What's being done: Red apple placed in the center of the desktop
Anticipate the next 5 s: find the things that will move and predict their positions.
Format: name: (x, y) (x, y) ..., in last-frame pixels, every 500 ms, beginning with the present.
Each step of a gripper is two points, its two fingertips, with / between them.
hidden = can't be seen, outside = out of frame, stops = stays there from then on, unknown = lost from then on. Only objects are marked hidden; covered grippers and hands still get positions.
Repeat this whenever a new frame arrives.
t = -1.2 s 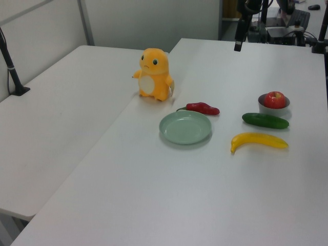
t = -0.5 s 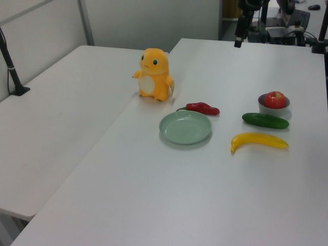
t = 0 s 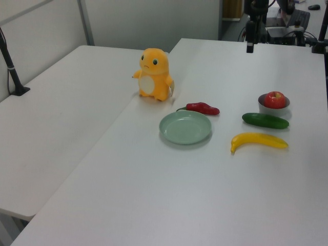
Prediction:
red apple: (275, 101) (275, 101) (275, 101) (275, 101) (275, 101) (275, 101) (275, 101) (277, 99) (276, 85) (265, 72) (249, 78)
gripper: (254, 44)/(250, 53) (268, 53)/(268, 63) (273, 69)/(278, 79) (272, 83)/(279, 94) (273, 92)/(281, 104) (273, 91)/(281, 103) (275, 95)/(281, 103) (277, 94)/(283, 102) (278, 77)/(284, 85) (268, 62)/(272, 68) (251, 71)/(254, 78)

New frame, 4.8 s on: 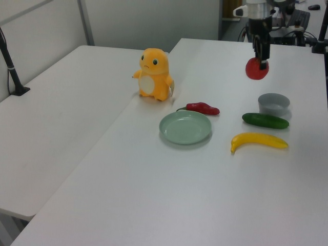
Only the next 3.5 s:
red apple: (257, 69) (240, 89) (225, 107) (222, 112) stops
gripper: (258, 63)/(262, 69) (242, 83)/(244, 90) (228, 100)/(230, 108) (225, 104)/(226, 113) (224, 104)/(226, 113) (223, 98)/(223, 110) (229, 71)/(227, 82) (244, 35)/(237, 43)

